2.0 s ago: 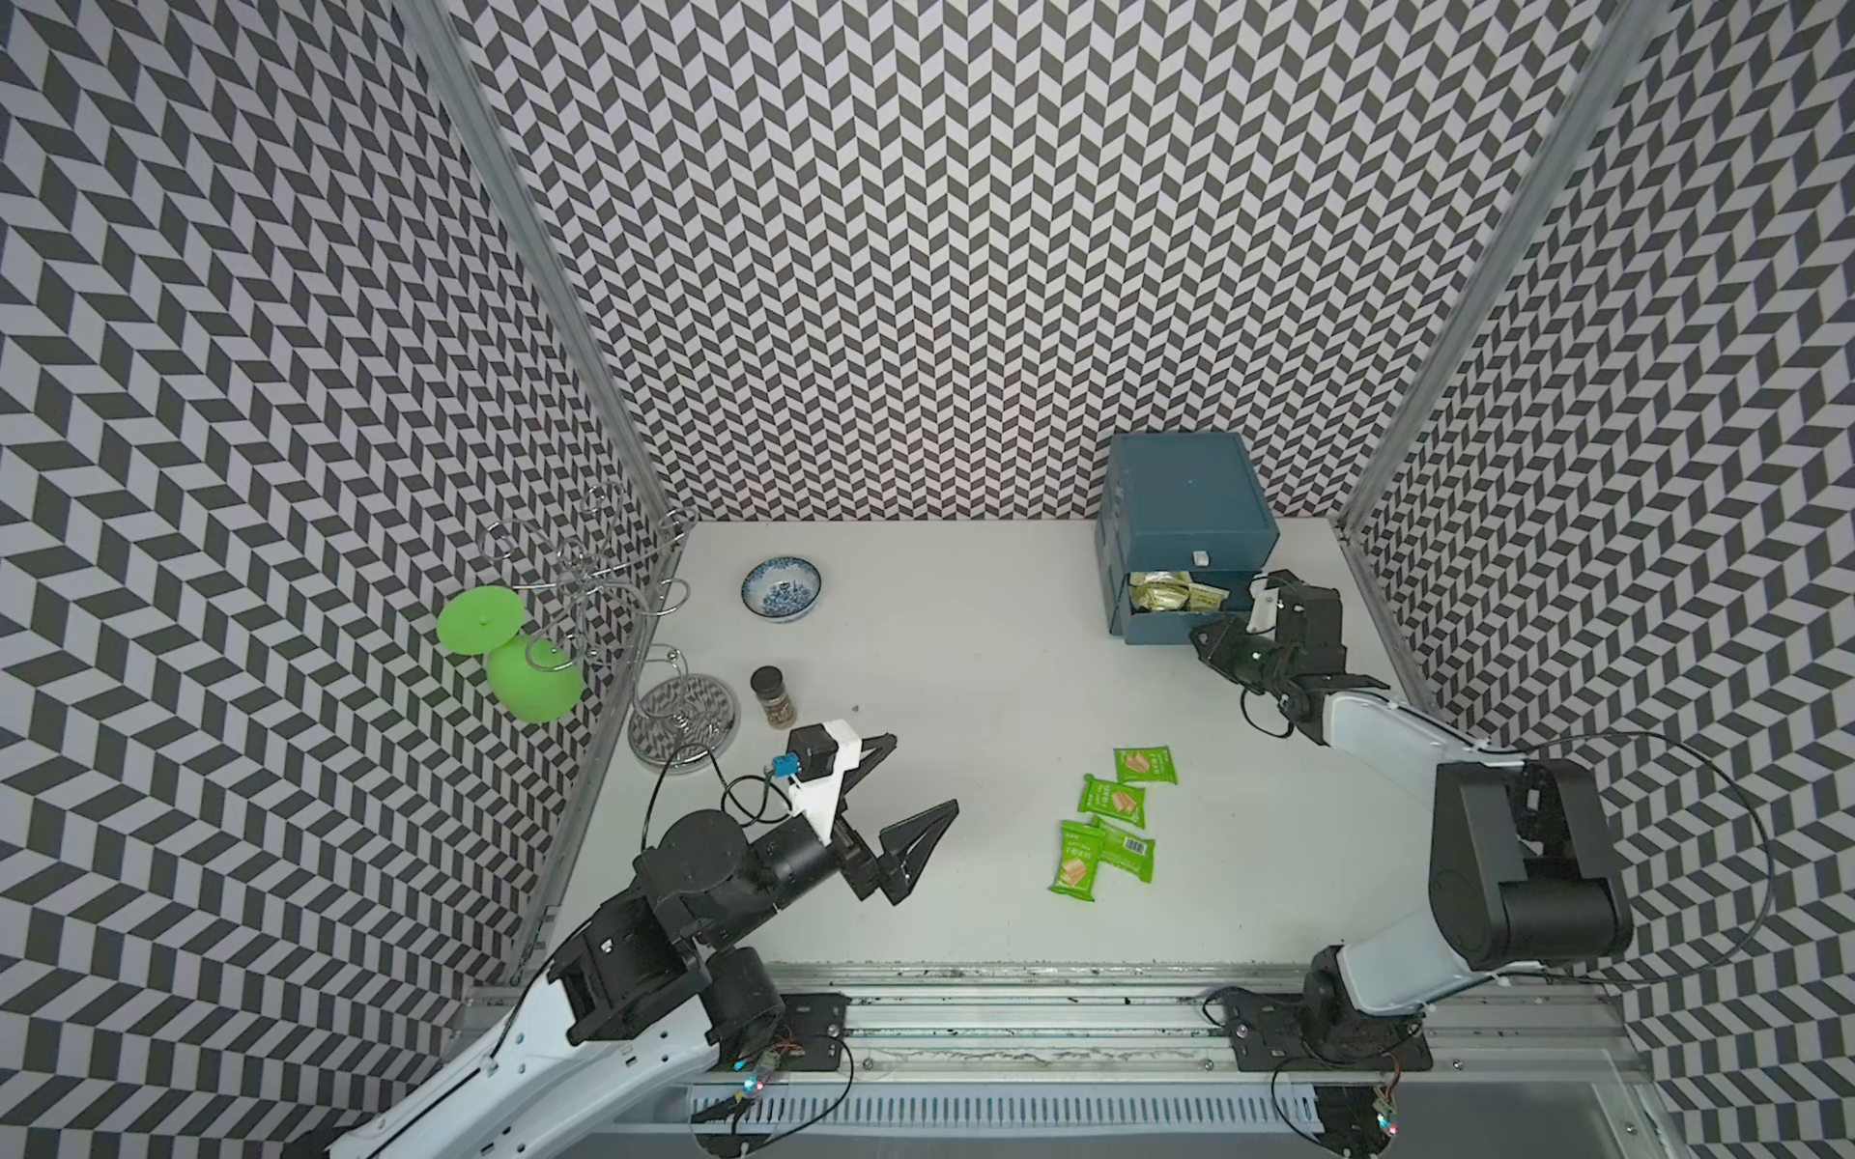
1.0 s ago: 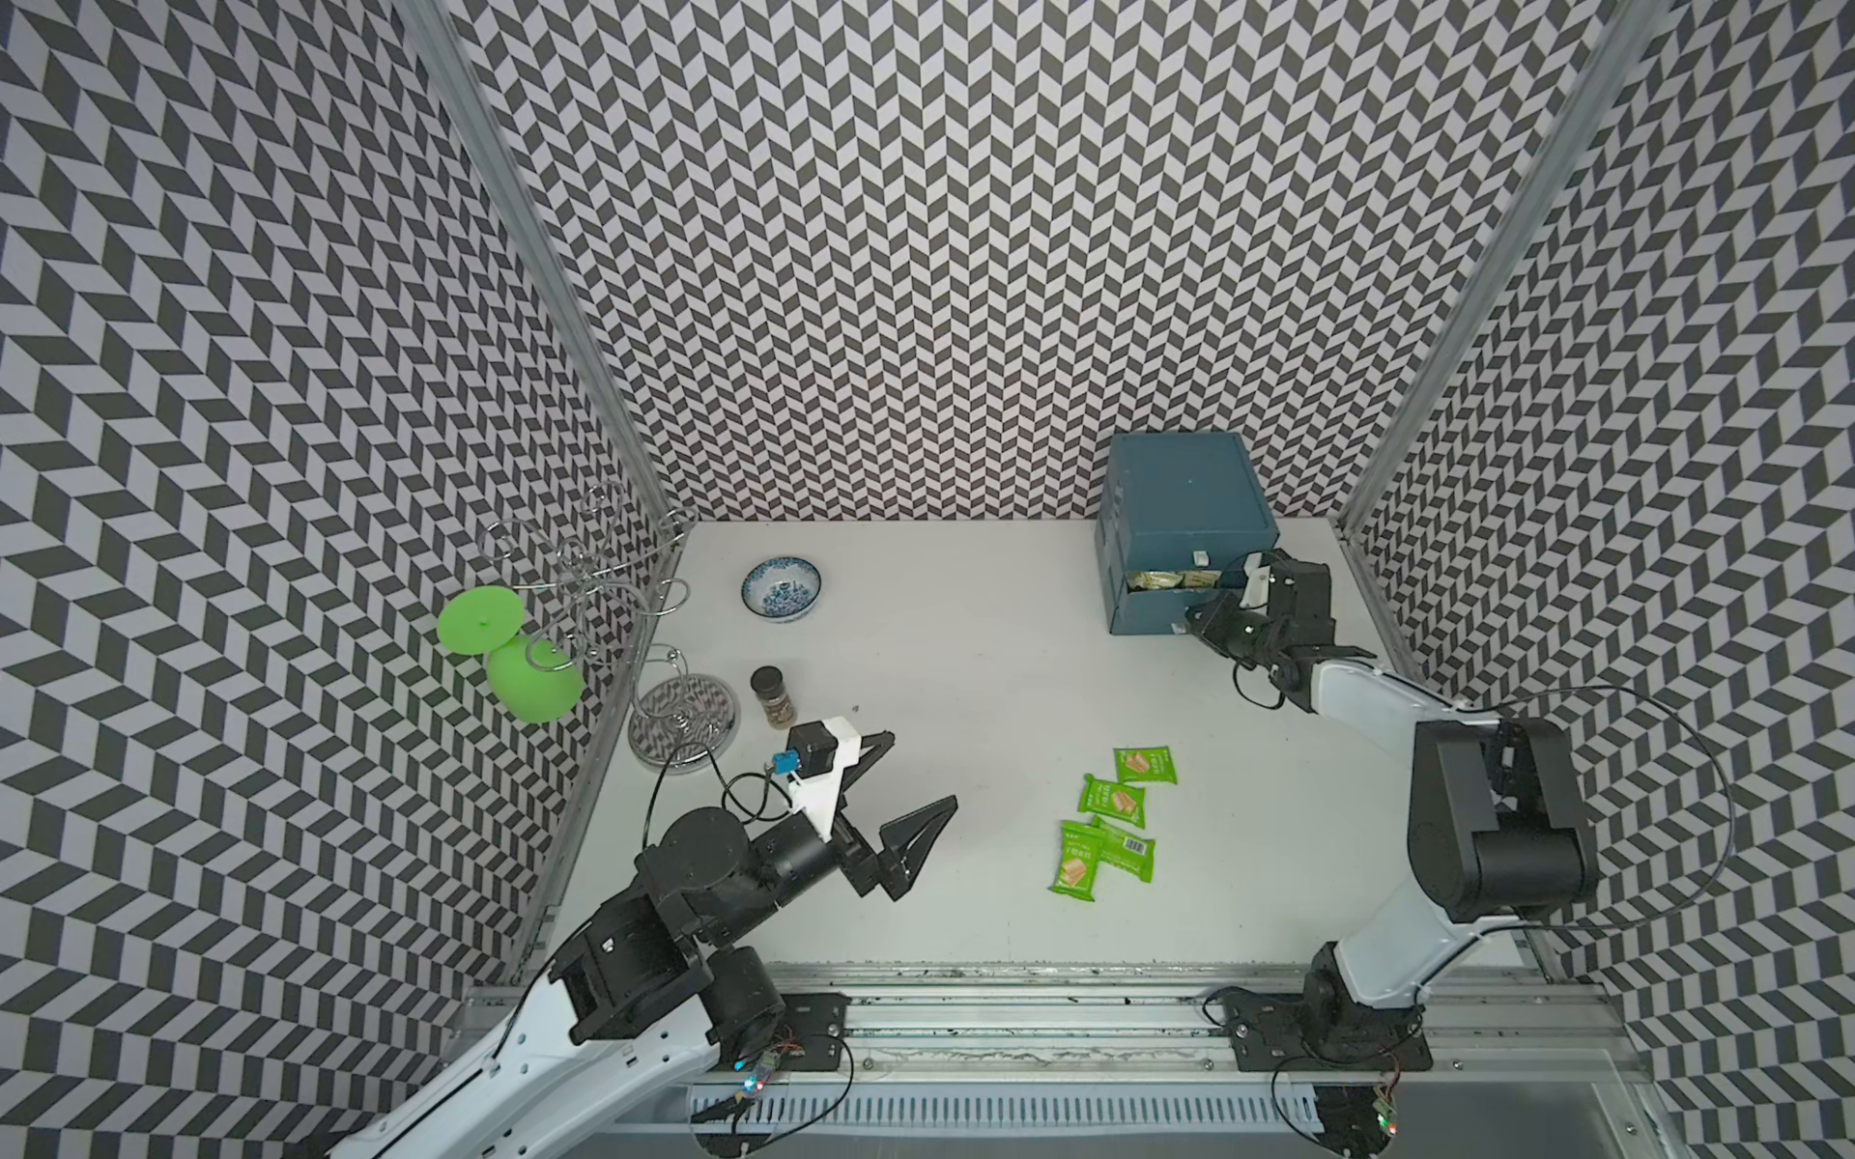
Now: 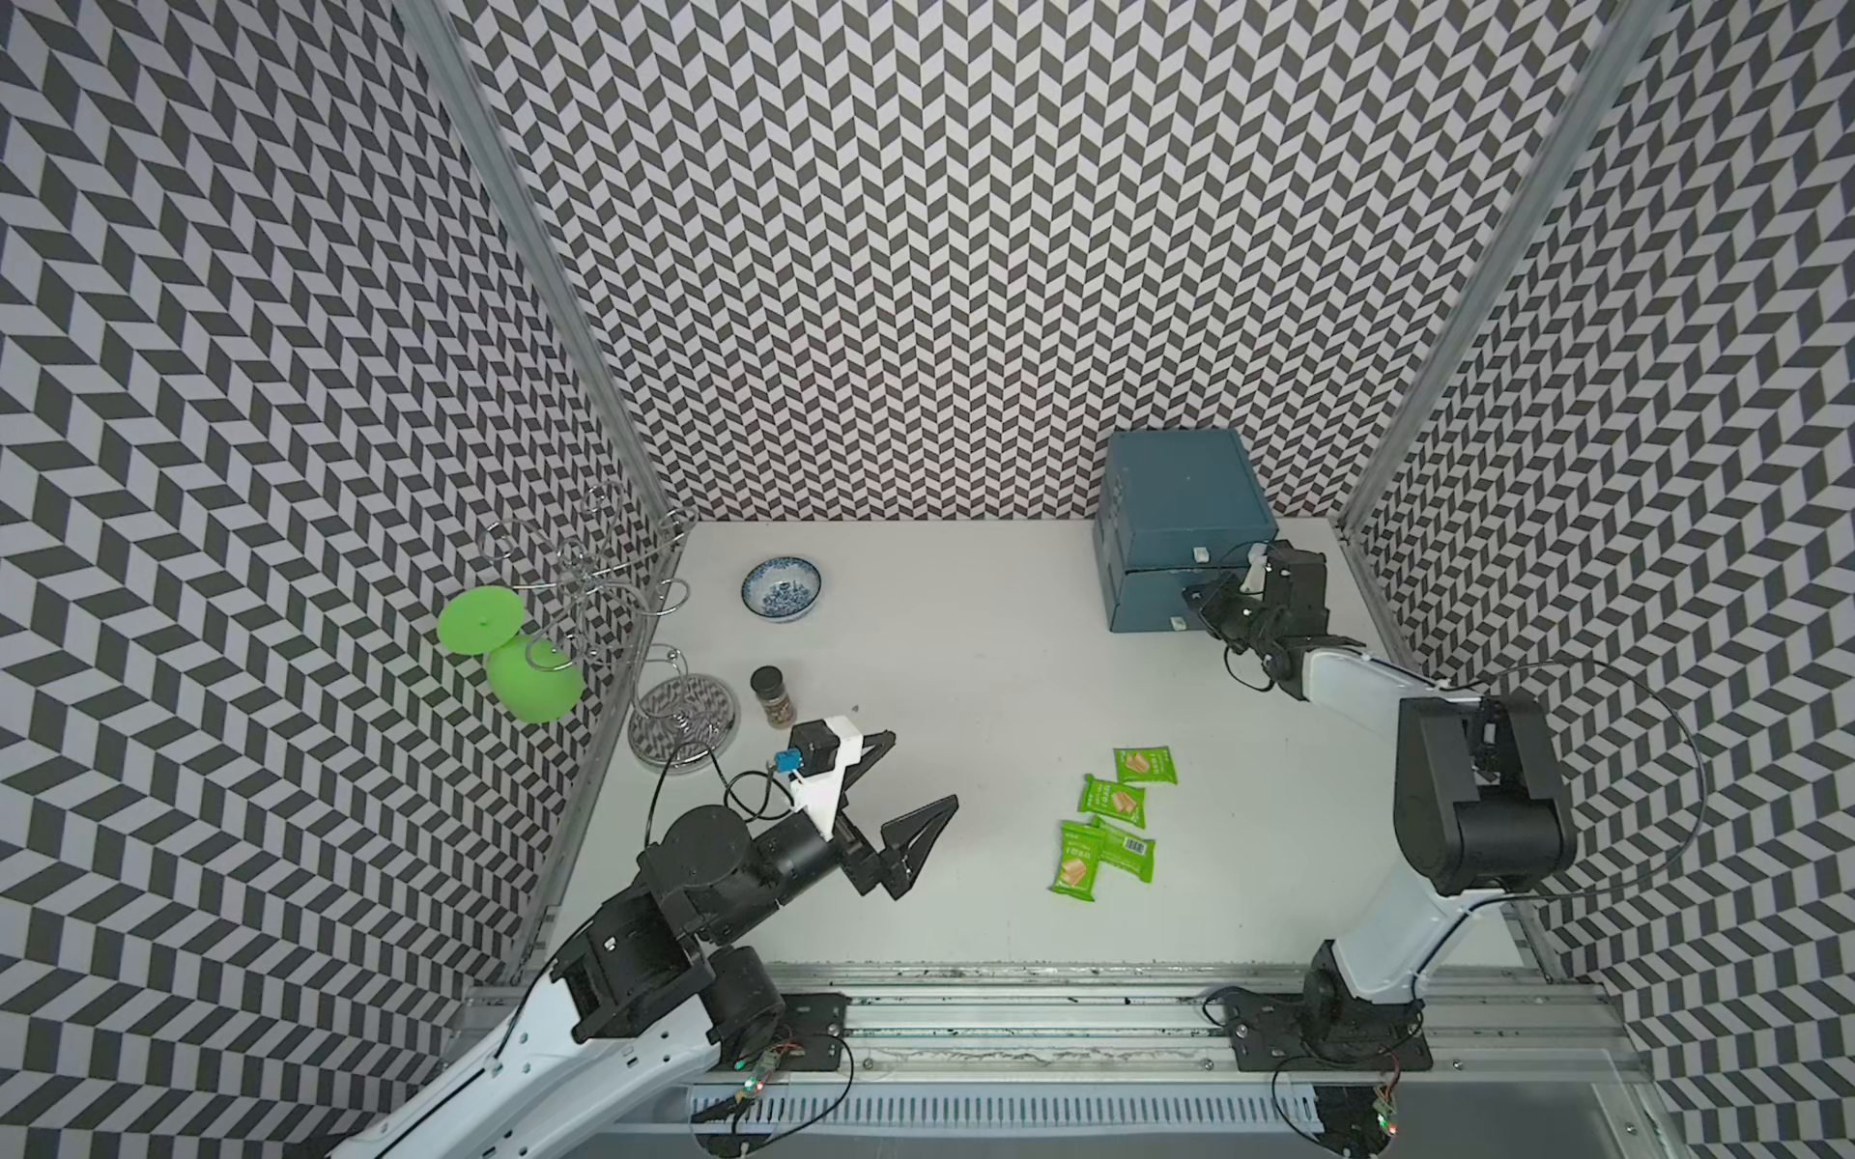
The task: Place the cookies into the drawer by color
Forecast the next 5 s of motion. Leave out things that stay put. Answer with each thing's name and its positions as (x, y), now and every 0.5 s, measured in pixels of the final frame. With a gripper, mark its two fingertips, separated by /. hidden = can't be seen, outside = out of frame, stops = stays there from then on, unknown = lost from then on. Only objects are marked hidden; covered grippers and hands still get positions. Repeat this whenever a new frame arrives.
teal bottom drawer: (1171, 591) (1171, 591) (1171, 591) (1171, 591) (1171, 591) (1171, 591) (1171, 591) (1171, 591) (1173, 605) (1176, 629) (1179, 653)
robot's right gripper: (1185, 589)/(1188, 592) (1182, 579)/(1189, 590) (1184, 580)/(1202, 599) (1220, 624)/(1236, 647) (1194, 637)/(1205, 660) (1185, 621)/(1193, 642) (1174, 618)/(1180, 634) (1177, 621)/(1177, 623) (1180, 635)/(1180, 637) (1187, 660)/(1188, 662) (1185, 700)/(1186, 702)

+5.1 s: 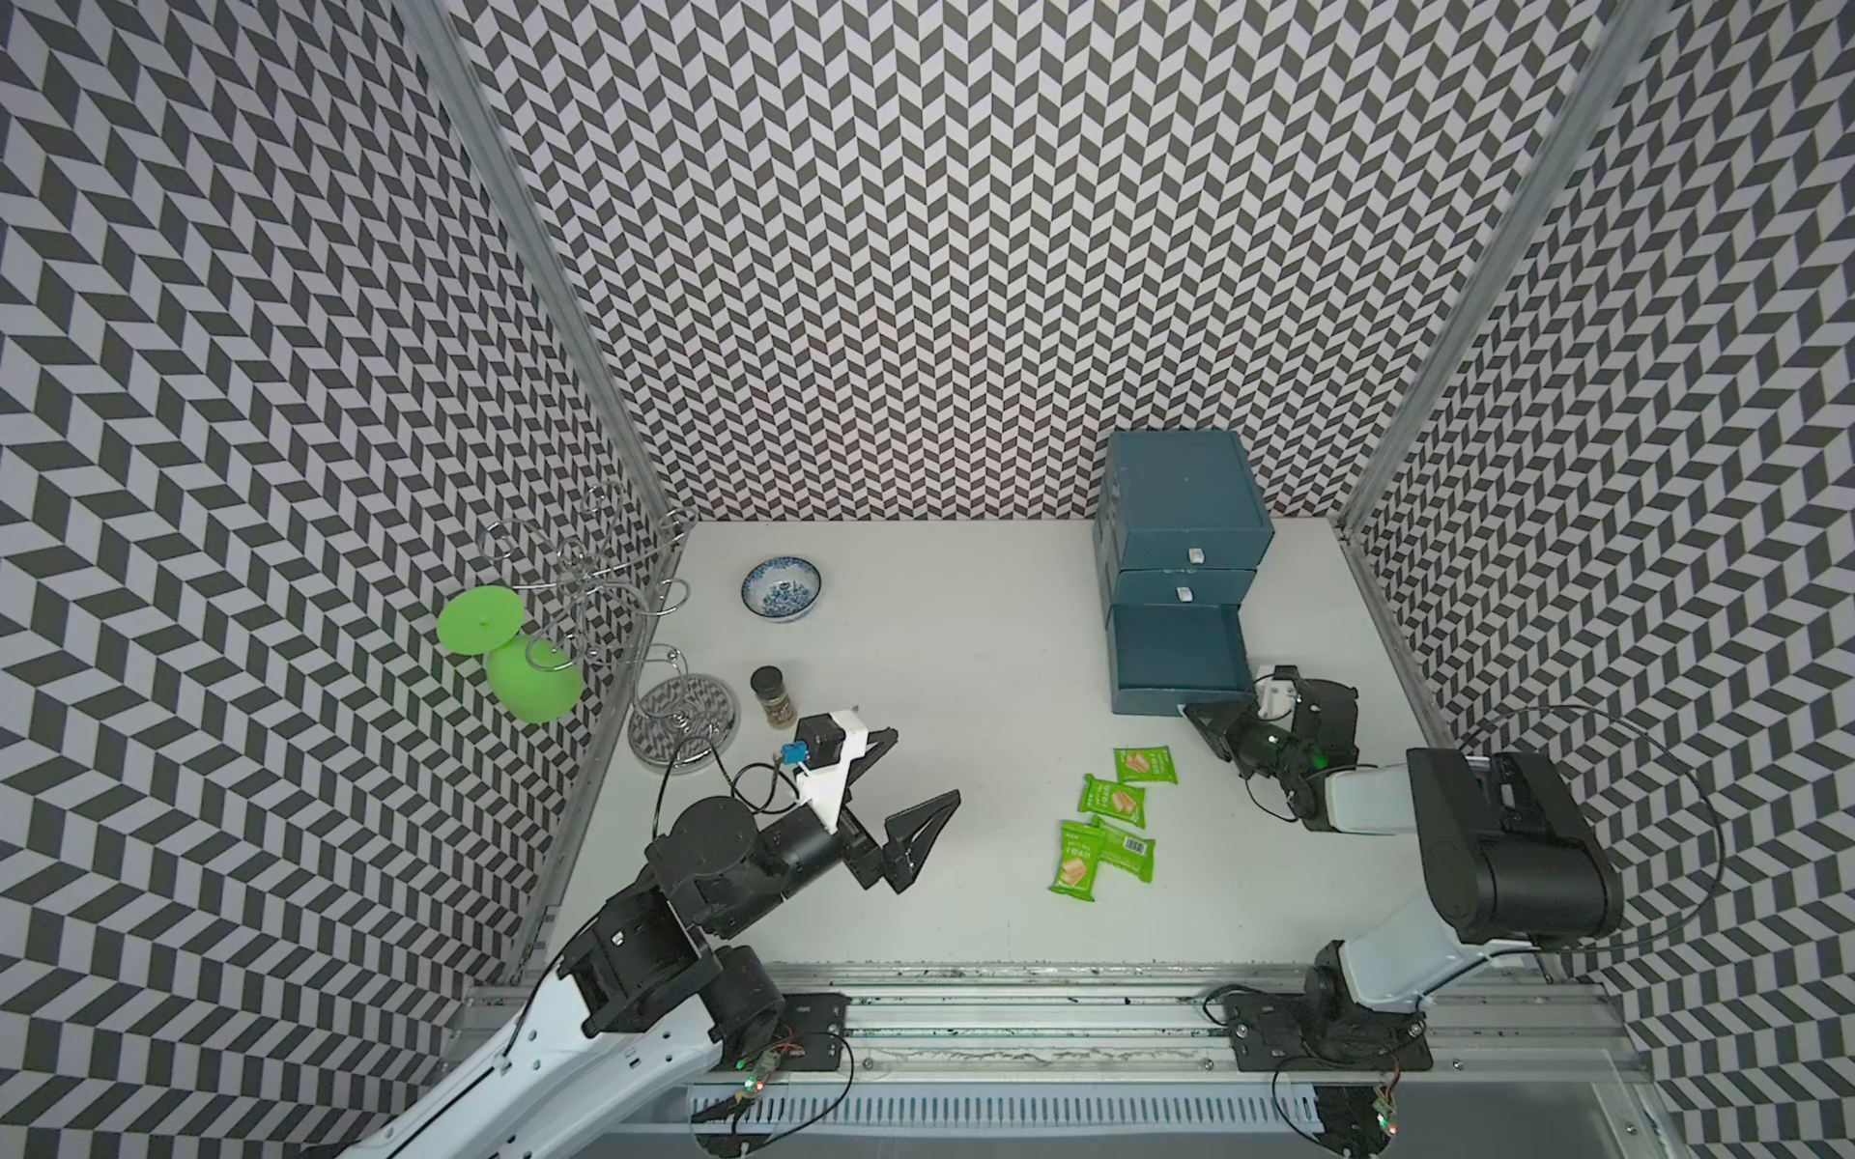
green cookie packet: (1145, 765) (1145, 765) (1145, 765) (1145, 765) hidden hidden hidden hidden (1171, 629) (1173, 622) hidden
robot's right gripper: (1185, 708)/(1186, 710) (1194, 694)/(1208, 711) (1175, 681)/(1213, 692) (1124, 739)/(1194, 745) (1107, 763)/(1178, 767) (1119, 763)/(1172, 766) (1124, 759)/(1170, 761) (1129, 726)/(1176, 730) (1150, 626)/(1198, 637) (1156, 612)/(1200, 626) (1137, 617)/(1179, 629)

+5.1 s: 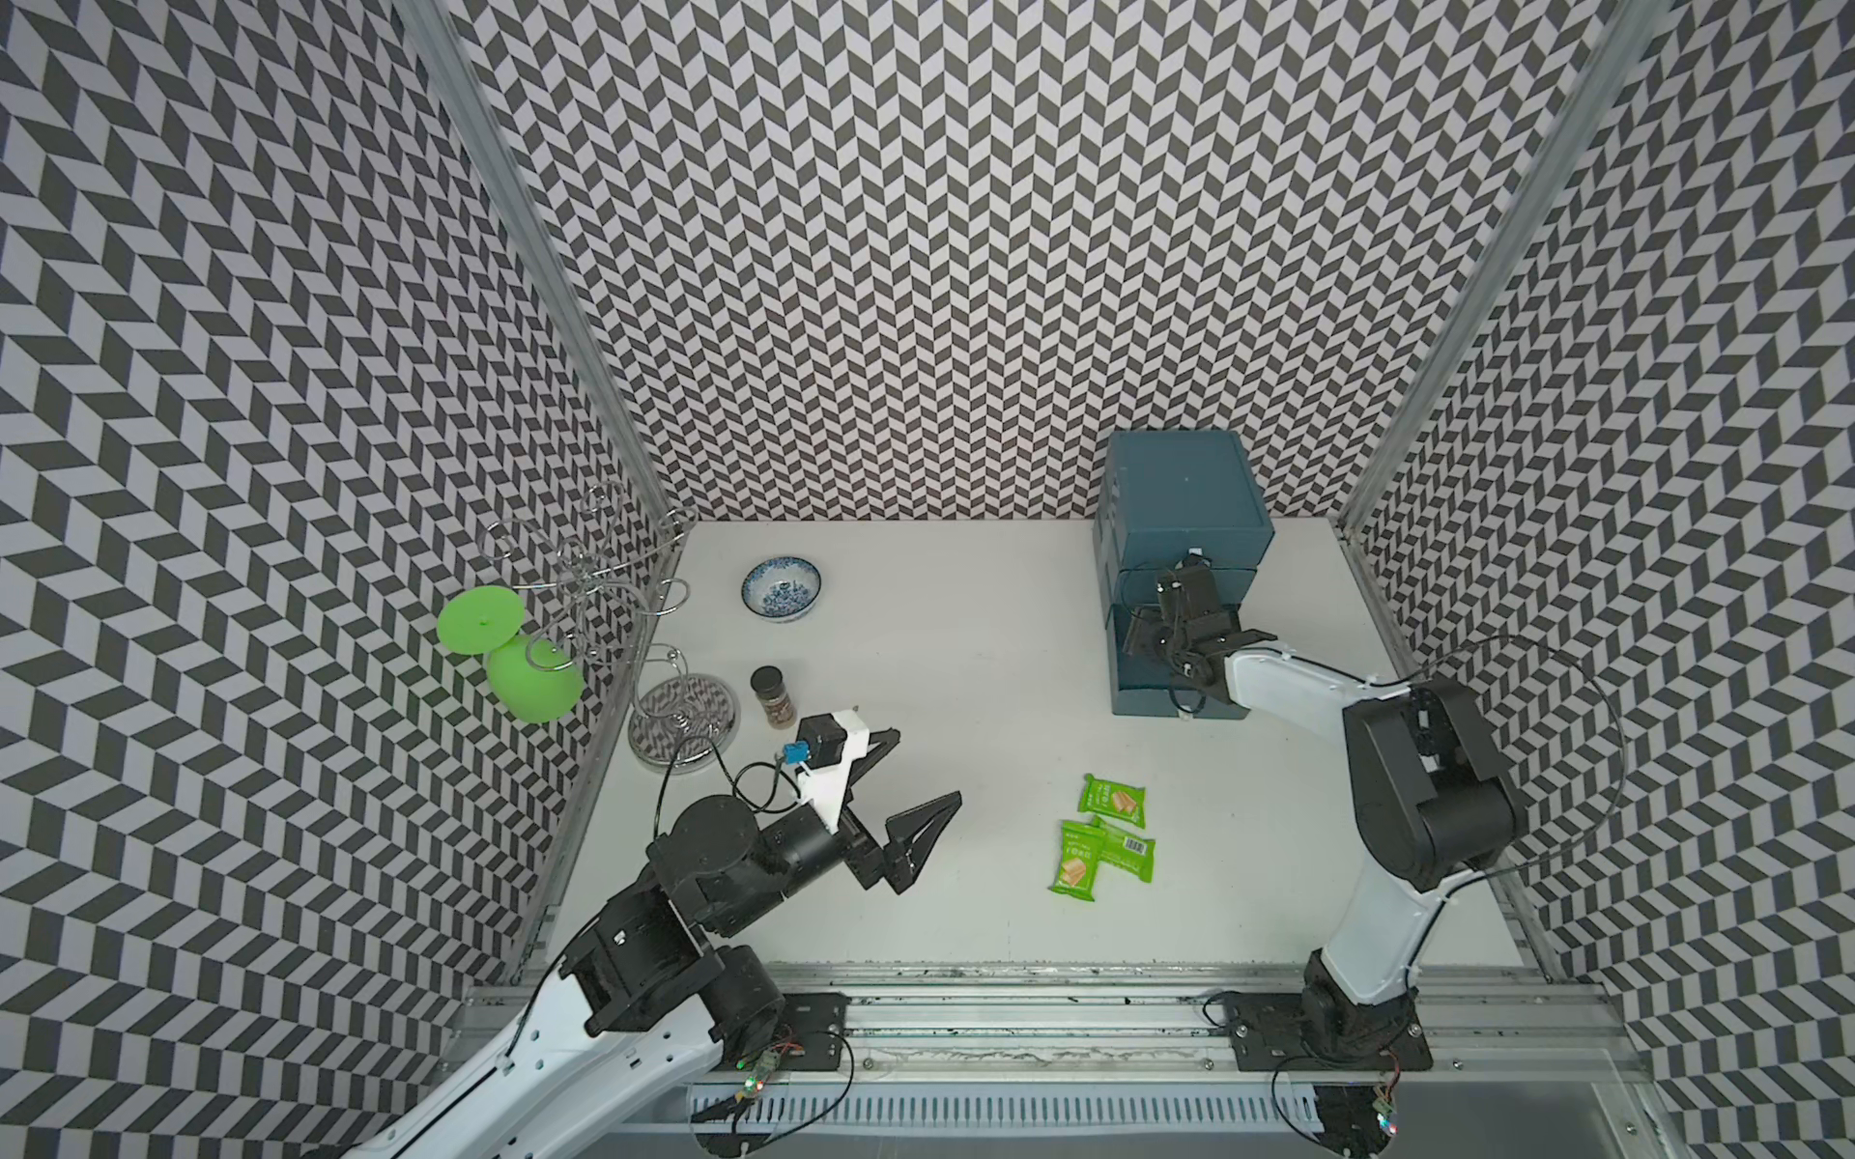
robot's left gripper: (901, 736)/(960, 797) (900, 735)/(960, 796) (900, 735)/(960, 796) (900, 734)/(960, 795) (1007, 760)/(1072, 807) (1079, 767)/(1151, 811) (1092, 770)/(1162, 807) (1076, 779)/(1143, 814) (1084, 785)/(1135, 809) (1088, 777)/(1139, 802) (1120, 677)/(1177, 697)
robot's right gripper: (1136, 624)/(1176, 635) (1125, 631)/(1172, 644) (1129, 625)/(1179, 638) (1162, 598)/(1216, 615) (1203, 659)/(1260, 665) (1228, 707)/(1285, 714) (1243, 715)/(1299, 726) stops

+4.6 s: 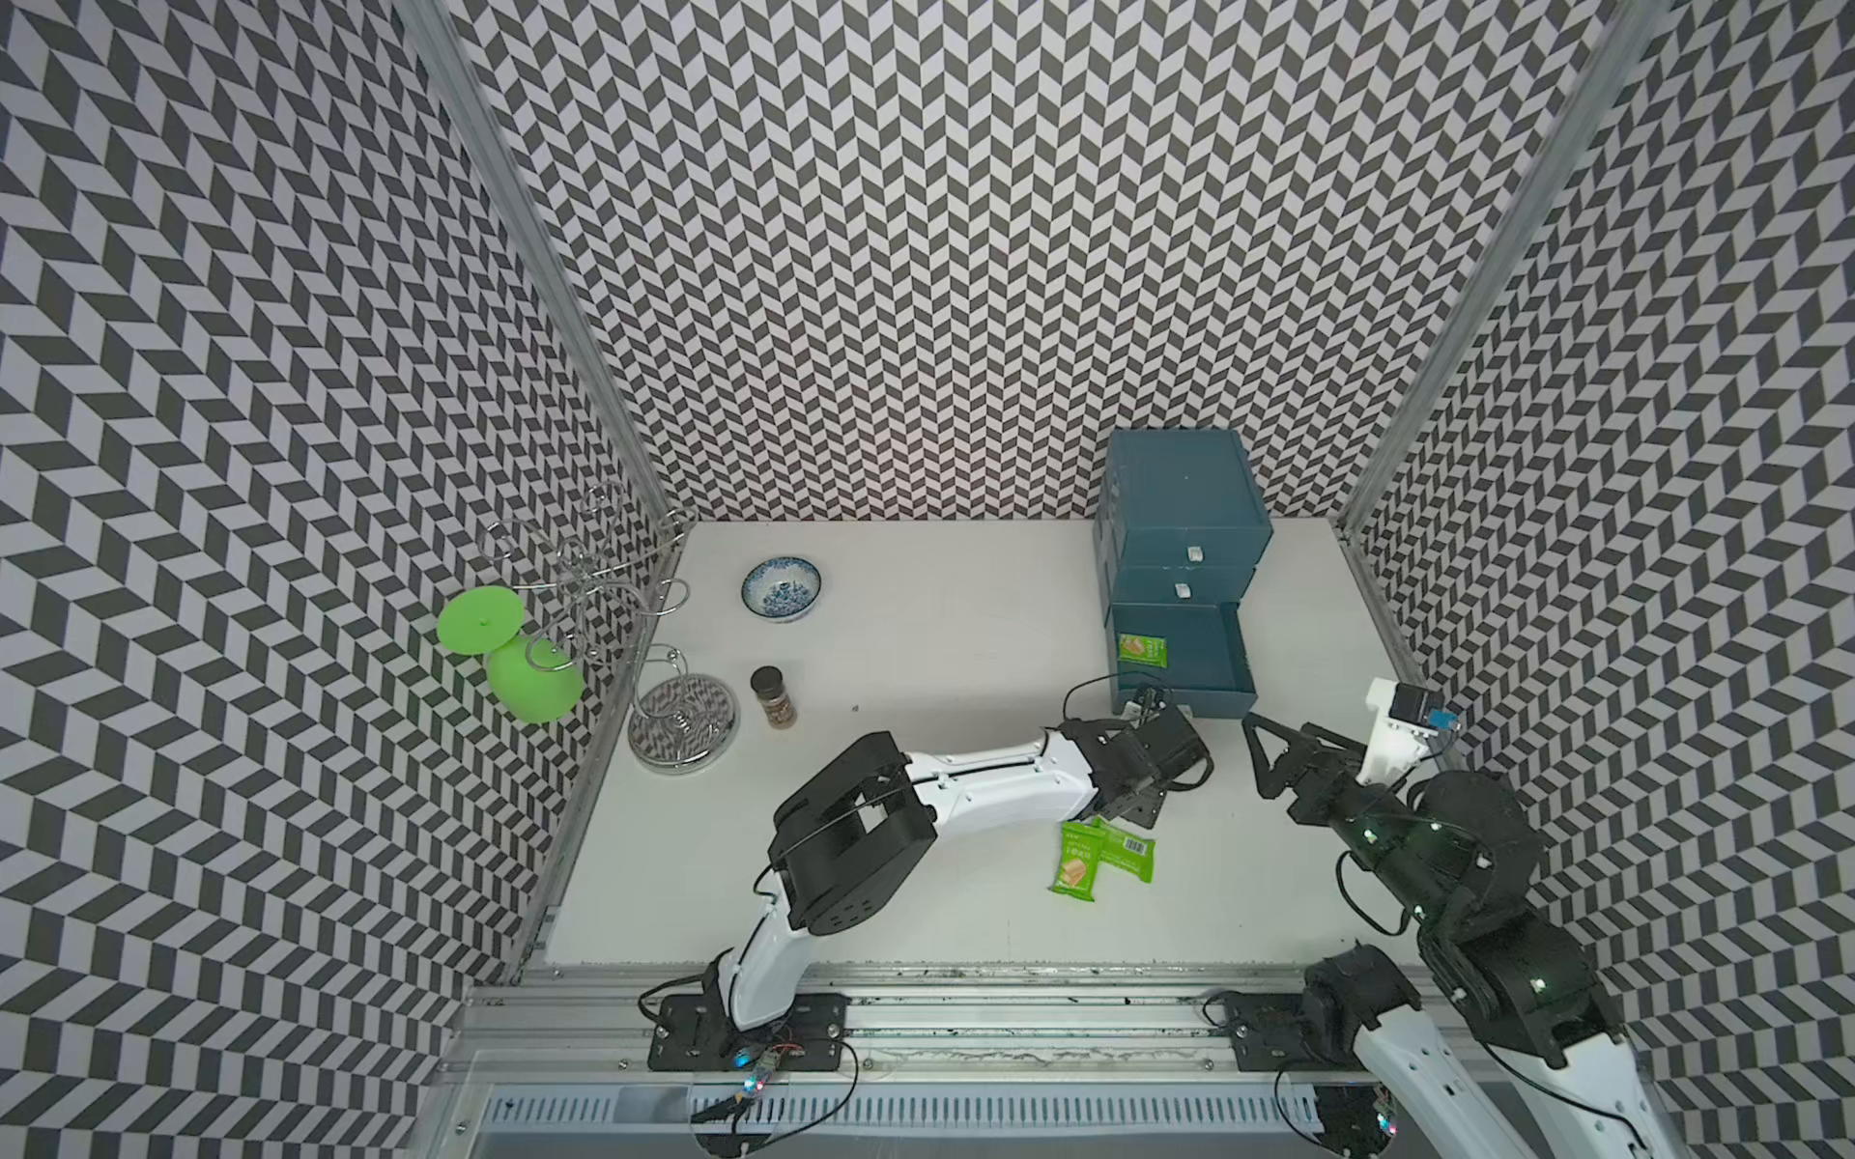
robot's left gripper: (1095, 765)/(1147, 789) (1123, 652)/(1180, 670) (1127, 623)/(1179, 638) (1136, 637)/(1185, 654) (1134, 637)/(1190, 661) (1135, 631)/(1198, 658) (1163, 577)/(1244, 613) (1094, 698)/(1176, 740) (1037, 803)/(1116, 843) (1035, 853)/(1109, 893) (1047, 869)/(1104, 904)

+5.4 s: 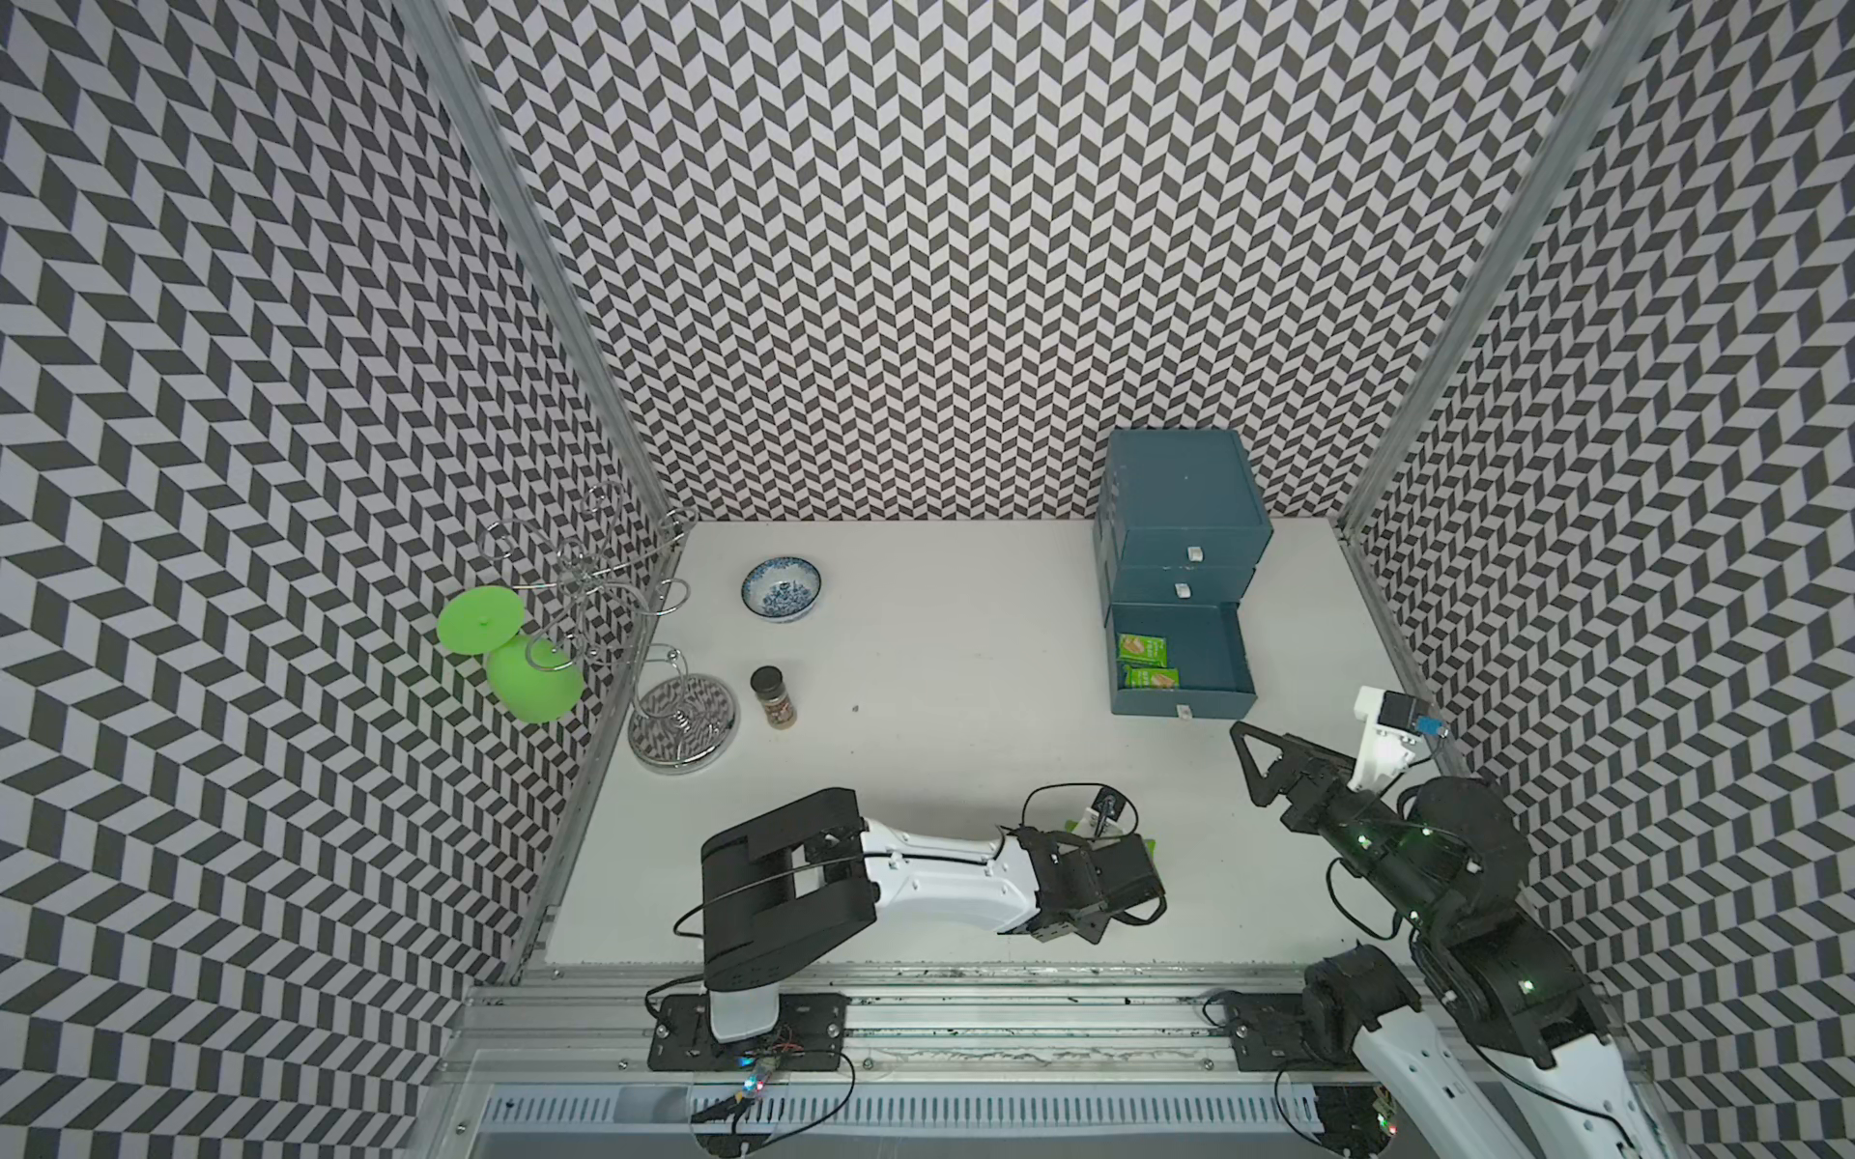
green cookie packet: (1078, 861) hidden hidden (1151, 664) (1177, 617) hidden hidden hidden (1148, 661) stops
robot's left gripper: (1059, 872)/(1101, 897) (1065, 870)/(1098, 889) (1089, 823)/(1125, 842) (1114, 683)/(1151, 695) (1142, 628)/(1177, 640) (1157, 633)/(1189, 647) (1158, 642)/(1189, 657) (1162, 584)/(1201, 599) (1041, 634)/(1084, 649) (888, 737)/(943, 756) (907, 771)/(977, 799)
robot's right gripper: (1232, 726)/(1279, 739) (1232, 726)/(1279, 739) (1233, 726)/(1279, 739) (1233, 726)/(1279, 739) (1233, 725)/(1280, 739) (1234, 725)/(1281, 738) (1237, 725)/(1285, 738) (1236, 725)/(1285, 738) (1224, 725)/(1275, 738) (1188, 733)/(1238, 745) (1138, 792)/(1190, 807)

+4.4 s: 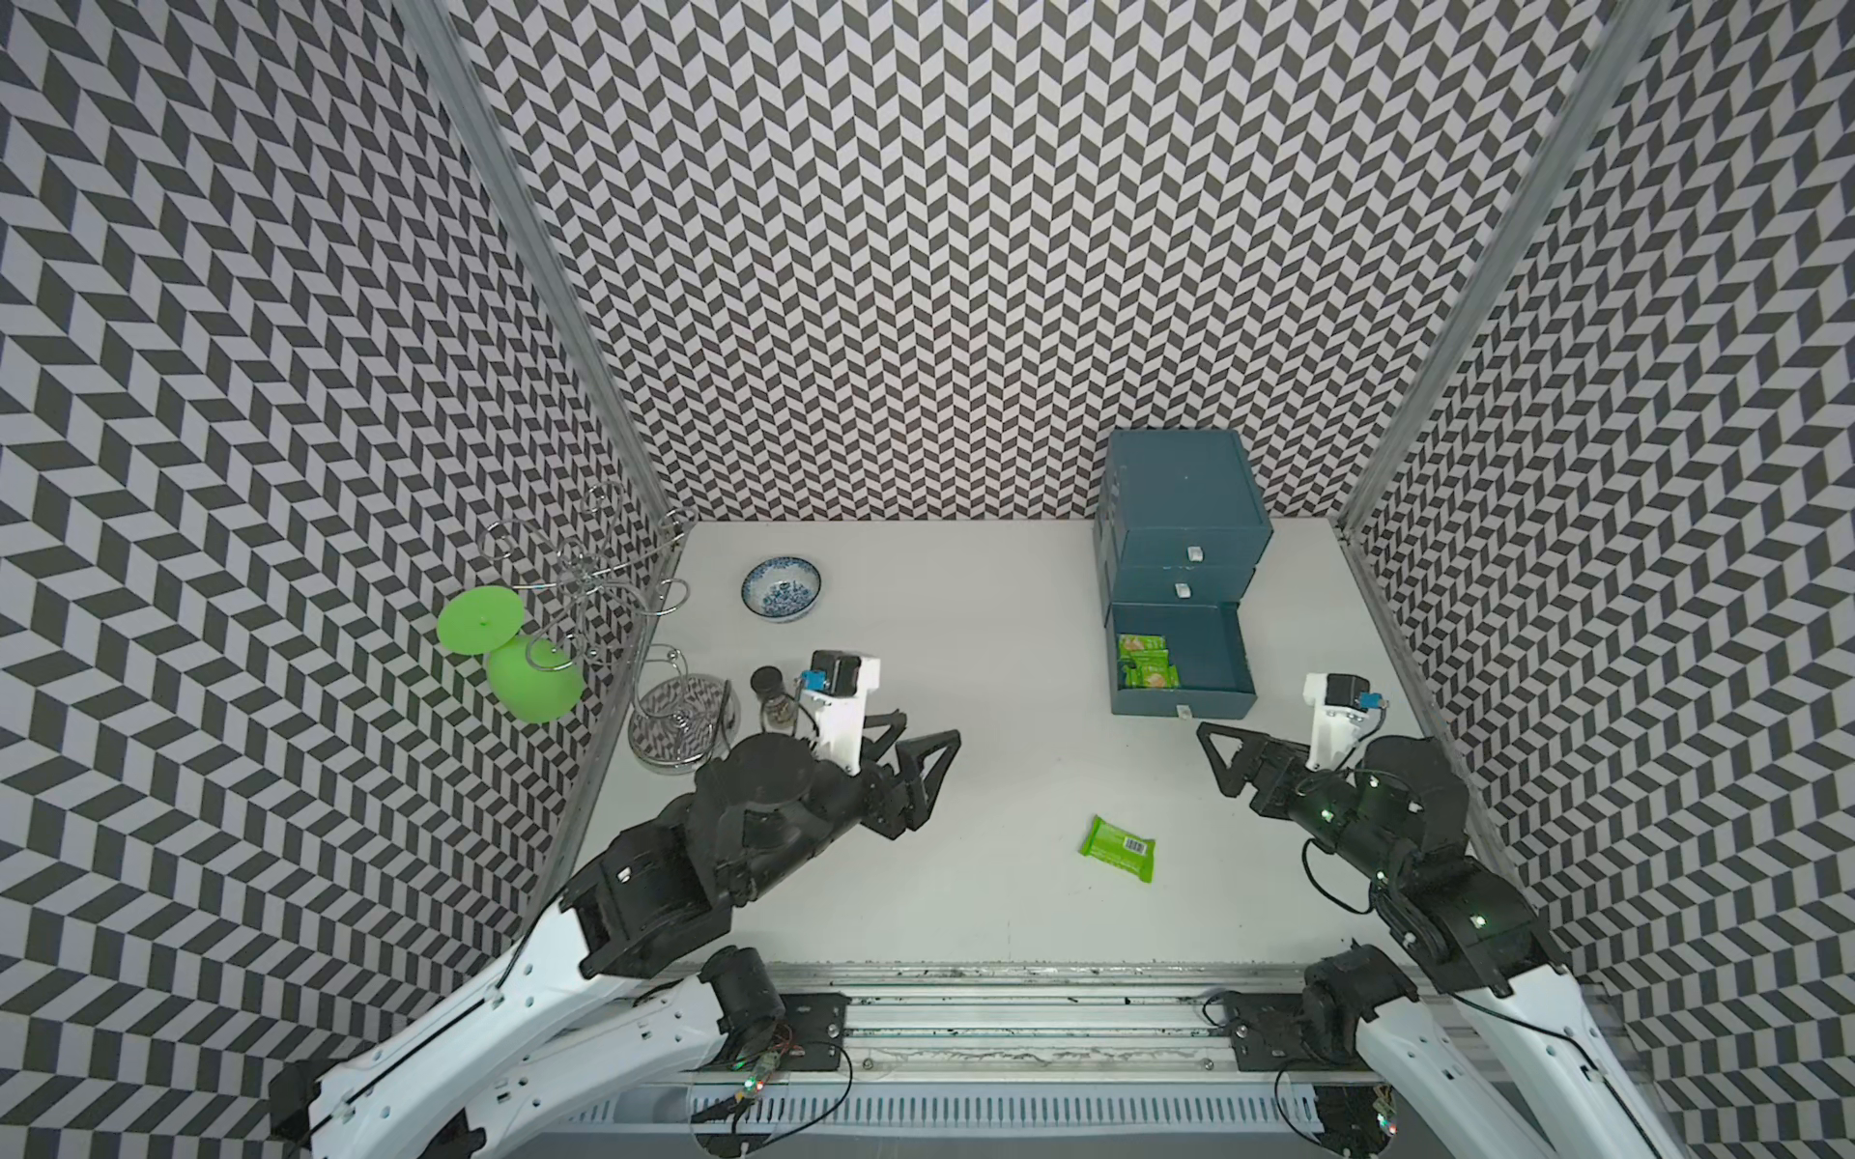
green cookie packet: (1119, 849) (1119, 849) (1119, 849) (1115, 854) (1107, 861) (1107, 861) (1107, 863) (1105, 870) (1112, 804) (1142, 705) (1175, 639)
robot's left gripper: (908, 719)/(960, 738) (900, 764)/(969, 790) stops
robot's right gripper: (1199, 728)/(1249, 741) (1149, 777)/(1200, 793) (1104, 821)/(1158, 830) (1086, 833)/(1137, 836) (1072, 852)/(1126, 850) (1071, 848)/(1121, 843) (1079, 852)/(1119, 845) (1082, 852)/(1114, 847) (1080, 806)/(1112, 802) (1140, 649)/(1171, 653) (1169, 613)/(1198, 618)

